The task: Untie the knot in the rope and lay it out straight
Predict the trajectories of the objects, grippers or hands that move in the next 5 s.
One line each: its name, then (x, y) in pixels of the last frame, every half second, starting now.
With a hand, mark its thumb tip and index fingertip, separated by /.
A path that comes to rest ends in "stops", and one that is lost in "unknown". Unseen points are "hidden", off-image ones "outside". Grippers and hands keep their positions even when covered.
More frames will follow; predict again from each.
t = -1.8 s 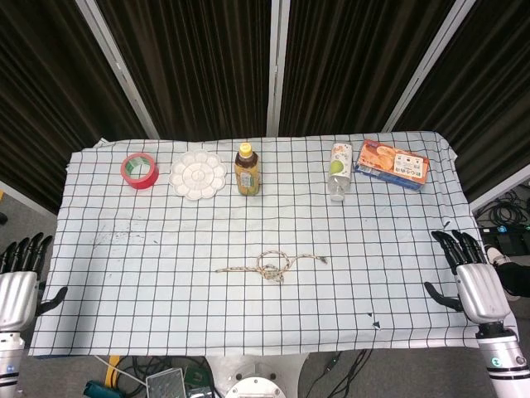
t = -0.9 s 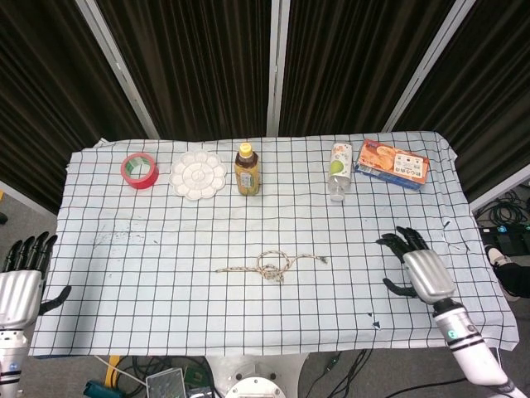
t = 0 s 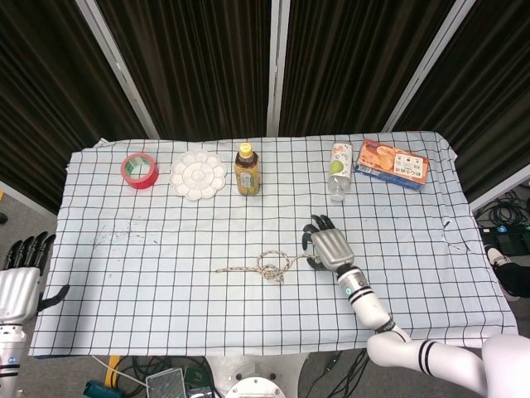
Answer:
left robot hand: (68, 285)/(55, 235) (66, 287)/(52, 237) (66, 287)/(52, 237) (65, 287)/(52, 238) (65, 288)/(52, 238) (65, 288)/(51, 238) (73, 283)/(64, 232) (142, 262)/(152, 228) (205, 276)/(212, 256) (218, 275)/(223, 259) (229, 274)/(231, 263)
right robot hand: (308, 260)/(304, 250) (308, 257)/(306, 252) (308, 257)/(307, 253) (308, 257)/(305, 251) (308, 257)/(305, 251) (309, 255)/(307, 252) (311, 254)/(309, 250) stops

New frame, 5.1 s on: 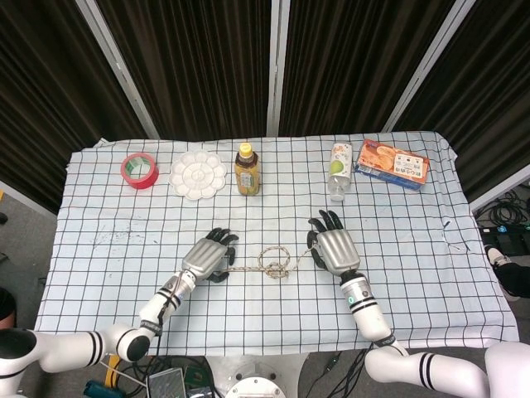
beige braided rope: (274, 264) (274, 264) (274, 264) (274, 264) (273, 260) (269, 254) (273, 250) (277, 252) (276, 254) stops
left robot hand: (229, 274)/(231, 265) (230, 271)/(231, 266) (231, 270)/(231, 267) (231, 270)/(231, 267) (220, 264)/(221, 259) (179, 255)/(181, 251) (159, 256)/(160, 251) (152, 255)/(153, 251) (150, 256)/(150, 251) (151, 259)/(154, 247) (135, 254)/(137, 228)
right robot hand: (312, 250)/(310, 247) (311, 251)/(309, 248) (311, 252)/(308, 249) (311, 252)/(309, 249) (324, 248)/(321, 245) (360, 244)/(359, 240) (386, 244)/(384, 239) (396, 245)/(394, 241) (396, 249)/(395, 245) (391, 256)/(390, 241) (400, 254)/(403, 224)

